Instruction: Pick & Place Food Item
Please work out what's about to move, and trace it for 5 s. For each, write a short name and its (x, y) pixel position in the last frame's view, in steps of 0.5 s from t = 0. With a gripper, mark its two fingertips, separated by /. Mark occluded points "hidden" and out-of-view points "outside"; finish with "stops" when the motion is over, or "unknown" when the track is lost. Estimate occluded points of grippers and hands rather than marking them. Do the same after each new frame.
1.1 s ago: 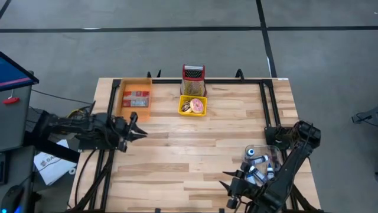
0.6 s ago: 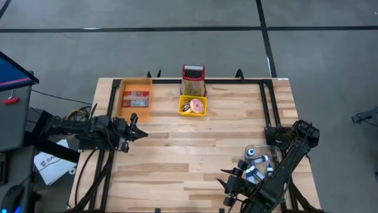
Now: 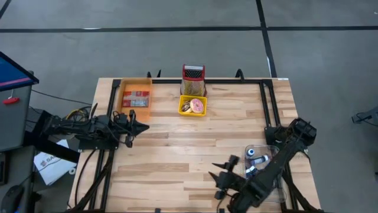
robot's right gripper: (210, 170)/(213, 163) (176, 161)/(176, 153) (199, 144)/(198, 135) (222, 133)/(222, 125) (228, 129)/(228, 122) (233, 127)/(233, 120) (238, 126)/(237, 119) stops

